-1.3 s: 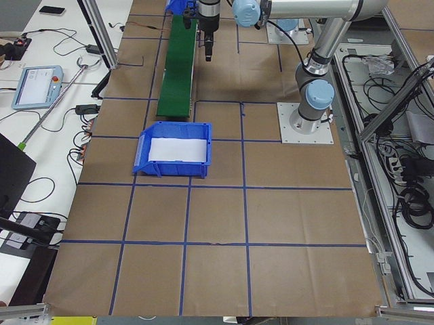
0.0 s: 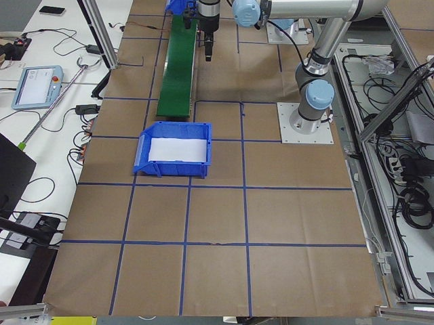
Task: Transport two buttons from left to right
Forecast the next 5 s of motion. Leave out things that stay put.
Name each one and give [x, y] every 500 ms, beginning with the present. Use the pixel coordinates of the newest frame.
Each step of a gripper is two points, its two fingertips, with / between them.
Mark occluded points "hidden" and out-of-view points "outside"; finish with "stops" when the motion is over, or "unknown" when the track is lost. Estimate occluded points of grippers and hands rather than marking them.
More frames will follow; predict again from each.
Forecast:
robot's right gripper: outside outside [189, 3]/outside [188, 4]/outside outside outside outside outside outside stops

